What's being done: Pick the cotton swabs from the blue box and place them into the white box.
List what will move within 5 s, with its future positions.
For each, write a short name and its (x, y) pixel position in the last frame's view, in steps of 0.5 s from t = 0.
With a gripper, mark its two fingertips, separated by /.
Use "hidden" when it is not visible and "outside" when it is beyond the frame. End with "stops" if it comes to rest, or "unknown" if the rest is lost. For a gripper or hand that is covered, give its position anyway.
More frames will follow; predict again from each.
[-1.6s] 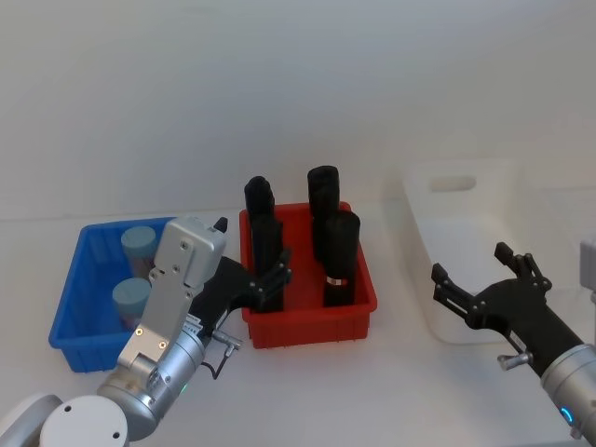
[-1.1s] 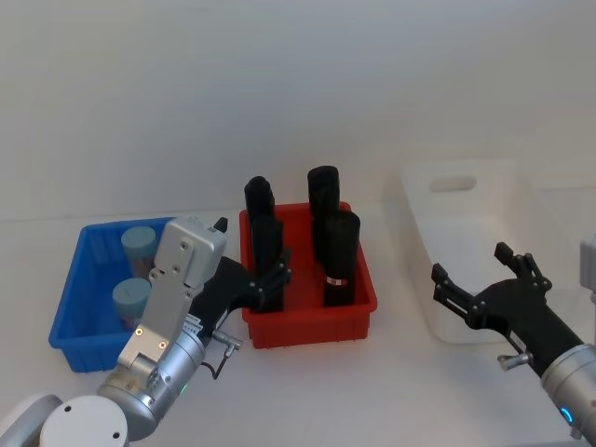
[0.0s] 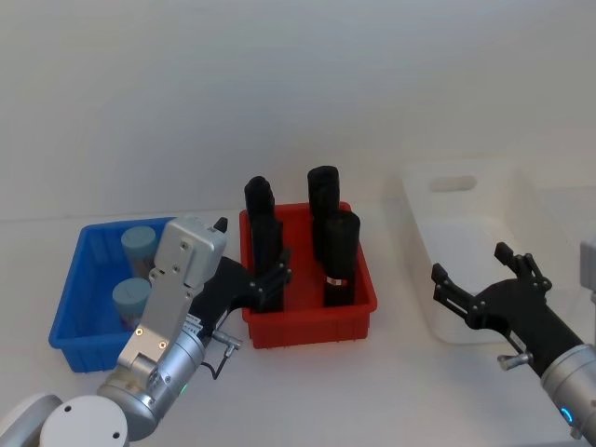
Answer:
cotton swab jar with light blue lid: (134, 305) hidden hidden hidden hidden (134, 305) (134, 305) (136, 304) (139, 300) (147, 280) (178, 260)
robot's left gripper: (223, 226)/(283, 254) (217, 224)/(277, 251) (181, 228)/(239, 247) (132, 242)/(188, 253) (106, 263)/(161, 270) (103, 280)/(157, 285) (106, 288)/(159, 293) (112, 292)/(158, 296) (118, 289)/(153, 292) (123, 264)/(159, 270) (153, 227)/(189, 238)

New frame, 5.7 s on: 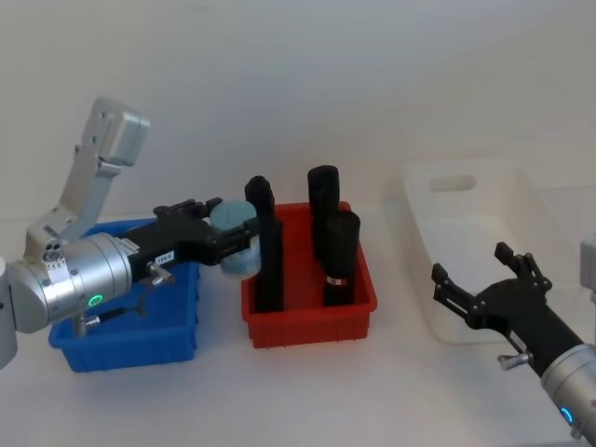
cotton swab jar with light blue lid: (237, 238) (257, 241) (277, 244) (280, 244) (281, 245) (281, 245) (281, 245) (281, 244) (283, 240) (298, 231) (354, 210)
robot's left gripper: (216, 209)/(248, 227) (252, 209)/(282, 230) (263, 209)/(293, 232) (266, 209)/(296, 233) (267, 209)/(297, 233) (267, 209)/(297, 233) (267, 209)/(297, 233) (267, 209)/(297, 233) (264, 208)/(298, 234) (259, 204)/(303, 239) (259, 204)/(303, 239)
robot's right gripper: (436, 270)/(497, 248) (436, 270)/(497, 248) (425, 273)/(485, 249) (379, 288)/(433, 255) (316, 309)/(364, 265) (276, 310)/(319, 260) (266, 295)/(309, 245) (260, 275)/(298, 233) (264, 260)/(291, 231) (269, 253)/(297, 225) (315, 228)/(347, 204)

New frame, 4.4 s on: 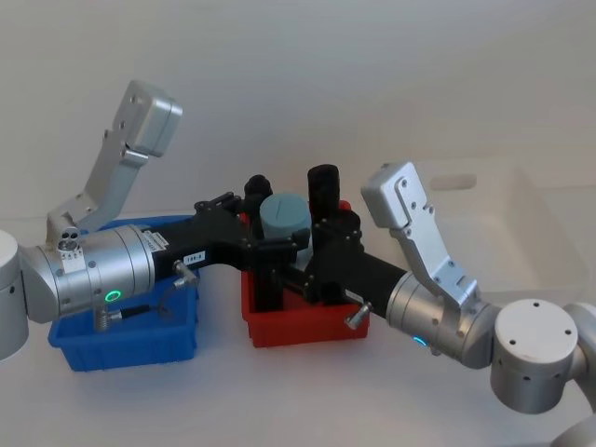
cotton swab jar with light blue lid: (287, 235) (343, 214) (406, 195) (489, 193) (499, 217) (491, 245) (490, 279) (507, 296) stops
robot's right gripper: (266, 255)/(294, 227) (299, 235)/(330, 210) (381, 211)/(414, 192) (466, 206)/(501, 194) (491, 212)/(525, 203) (482, 218)/(514, 209) (468, 226)/(511, 214) (466, 221)/(515, 207) (478, 203)/(530, 189) (500, 188)/(557, 172) (504, 186)/(562, 170)

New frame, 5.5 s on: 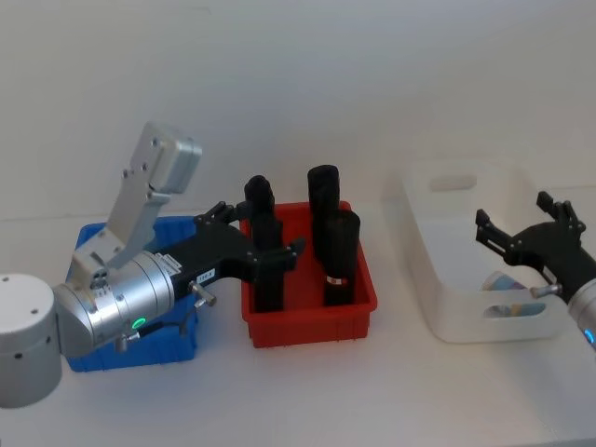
robot's left gripper: (250, 210)/(299, 245) (239, 216)/(293, 249) (228, 223)/(286, 253) (223, 227)/(283, 255) stops
robot's right gripper: (481, 214)/(539, 196) (454, 247)/(513, 226) (436, 270)/(497, 248) (436, 270)/(497, 248) (434, 270)/(494, 248) (417, 273)/(473, 249) (387, 267)/(438, 241) (357, 260)/(404, 233) (335, 255)/(380, 227) (324, 252)/(368, 223) (320, 248)/(363, 221)

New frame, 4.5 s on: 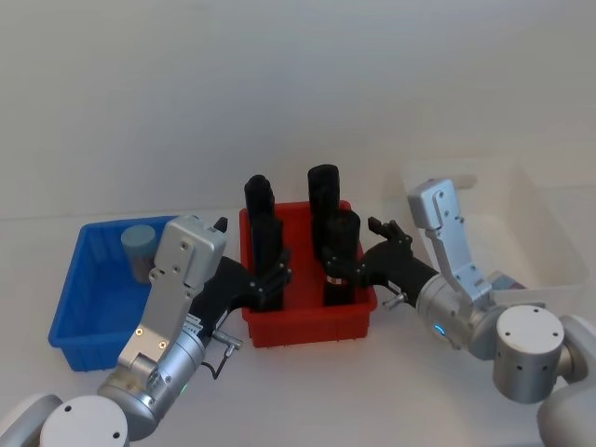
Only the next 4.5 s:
black folded umbrella: (341, 258) (341, 258) (341, 257) (342, 247) (352, 218) (380, 183) (437, 162) (480, 167) (491, 211) (495, 253)
robot's right gripper: (324, 252)/(368, 223) (320, 248)/(363, 221) (323, 241)/(351, 224) (325, 228)/(349, 214) (338, 194)/(363, 179) (369, 159)/(399, 145) (429, 136)/(463, 124) (473, 140)/(508, 131) (476, 154)/(522, 141) (469, 158)/(532, 141)

